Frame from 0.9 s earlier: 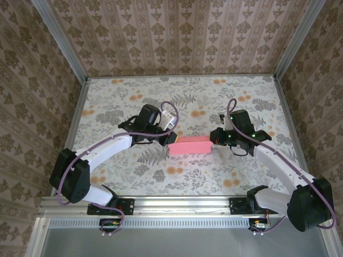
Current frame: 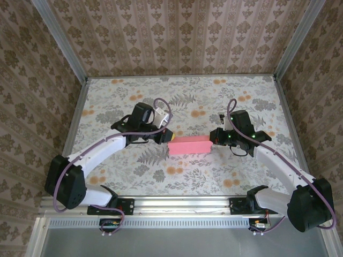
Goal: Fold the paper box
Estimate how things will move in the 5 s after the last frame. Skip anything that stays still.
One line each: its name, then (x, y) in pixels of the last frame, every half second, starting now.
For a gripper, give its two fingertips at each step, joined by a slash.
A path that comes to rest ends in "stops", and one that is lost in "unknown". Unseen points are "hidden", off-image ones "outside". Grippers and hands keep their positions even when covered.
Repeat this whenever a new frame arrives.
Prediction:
pink paper box: (190, 145) (190, 145) (190, 145) (190, 145) (189, 145) (189, 145) (189, 145) (189, 145) (190, 147) (188, 153) (188, 153)
robot's left gripper: (174, 136)/(174, 136) (173, 140)/(173, 140) (172, 140)/(172, 140) (172, 140)/(172, 140) (168, 132)/(170, 134) (160, 140)/(165, 140) (163, 141)/(169, 141) (166, 140)/(170, 140) (167, 146)/(171, 147) (165, 154)/(168, 155) (164, 154)/(170, 155)
robot's right gripper: (209, 137)/(209, 137) (209, 137)/(209, 137) (209, 136)/(209, 136) (208, 136)/(210, 136) (208, 133)/(214, 134) (209, 137)/(216, 137) (210, 139)/(215, 139) (210, 139)/(213, 139) (211, 143)/(214, 143) (209, 155)/(212, 155) (207, 157)/(213, 157)

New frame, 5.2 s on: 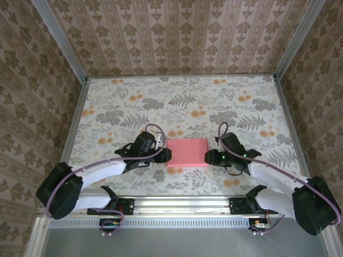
pink paper box: (188, 153) (186, 149) (186, 144) stops
robot's left gripper: (165, 154)/(171, 154) (165, 148)/(171, 147) (160, 137)/(169, 135) (126, 118)/(144, 118) (102, 126)/(122, 125) (103, 123)/(121, 122) stops
robot's right gripper: (205, 158)/(211, 159) (202, 156)/(207, 157) (202, 146)/(211, 147) (207, 136)/(226, 137) (215, 139)/(234, 140) (225, 134)/(245, 137) (237, 123)/(257, 127) (231, 119)/(250, 119) (232, 118)/(251, 119) (231, 118)/(249, 118) (228, 117)/(246, 116)

